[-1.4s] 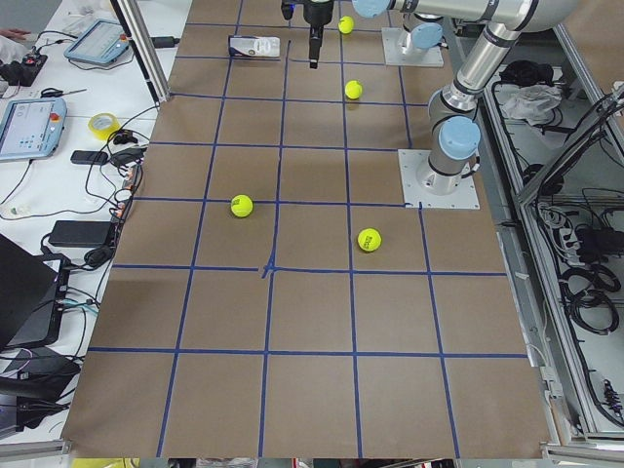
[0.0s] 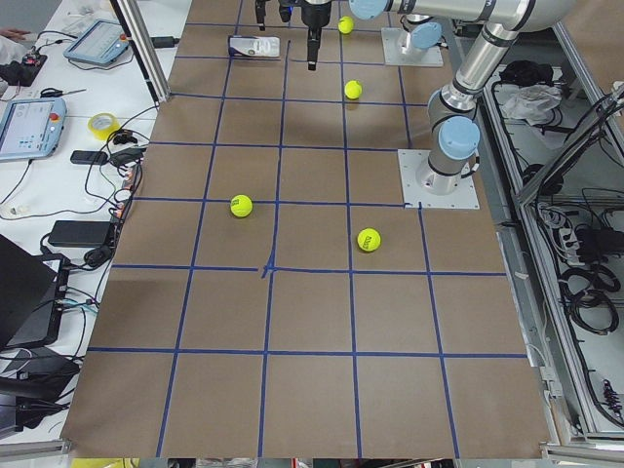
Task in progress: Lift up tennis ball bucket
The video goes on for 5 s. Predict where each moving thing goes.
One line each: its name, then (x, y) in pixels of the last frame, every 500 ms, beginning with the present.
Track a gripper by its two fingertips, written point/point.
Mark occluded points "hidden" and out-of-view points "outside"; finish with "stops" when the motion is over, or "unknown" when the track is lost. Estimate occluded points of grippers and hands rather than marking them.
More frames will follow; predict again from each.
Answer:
white and blue tennis ball can: (253, 47) (253, 47) (253, 47) (253, 47) (253, 47) (253, 47) (252, 45) (251, 48) (249, 61) (247, 74) (249, 86)
left gripper: (262, 30)/(263, 19) (254, 48)/(255, 35) (253, 51)/(254, 39) (253, 53)/(254, 41) (253, 55)/(253, 42) (253, 55)/(253, 43) (251, 53)/(252, 41) (250, 56)/(249, 44) (253, 66)/(245, 57) (255, 77)/(241, 69) (259, 88)/(241, 82)

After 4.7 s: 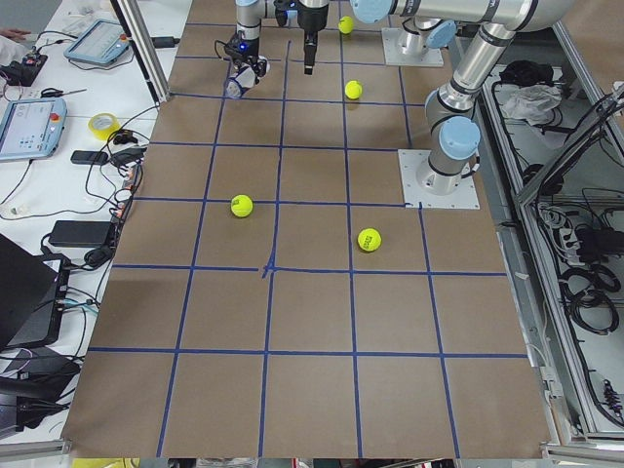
white and blue tennis ball can: (246, 79) (251, 91) (256, 102) (259, 111) stops
left gripper: (256, 82)/(239, 74) (261, 92)/(243, 87) (266, 103)/(247, 101) (269, 105)/(249, 104) (266, 77)/(244, 75) (263, 49)/(240, 45) (260, 26)/(236, 20) outside outside outside outside
right gripper: (308, 74)/(309, 66) (308, 76)/(309, 68) (307, 77)/(308, 69) (306, 78)/(307, 71) (303, 80)/(304, 73) (300, 82)/(301, 75) (294, 86)/(294, 80) (276, 102)/(276, 95) (266, 119)/(266, 112) (260, 129)/(260, 122) (260, 130)/(260, 123)

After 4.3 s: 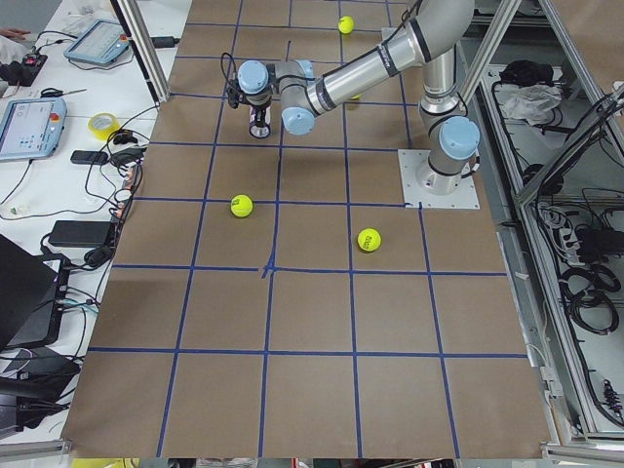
white and blue tennis ball can: (259, 111) (259, 111) (259, 111) (255, 108) (247, 103) (242, 99) (242, 100) (243, 101) (244, 102) stops
right gripper: (260, 129)/(260, 122) (260, 129)/(260, 123) (260, 130)/(260, 123) (256, 127)/(256, 120) (247, 119)/(247, 113) (241, 110)/(241, 104) (241, 99)/(241, 95) (241, 89)/(241, 85) (242, 83)/(242, 79) (243, 79)/(243, 74) (245, 74)/(245, 69)

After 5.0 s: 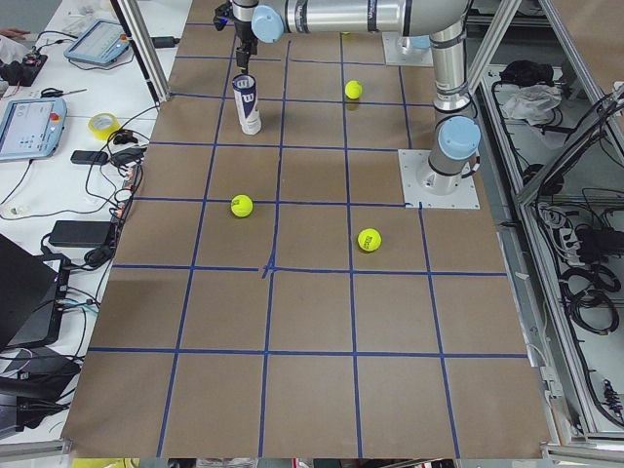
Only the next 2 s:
right gripper: (245, 74)/(245, 69) (255, 67)/(255, 61) (270, 66)/(270, 59) (287, 75)/(287, 68) (295, 81)/(295, 73)

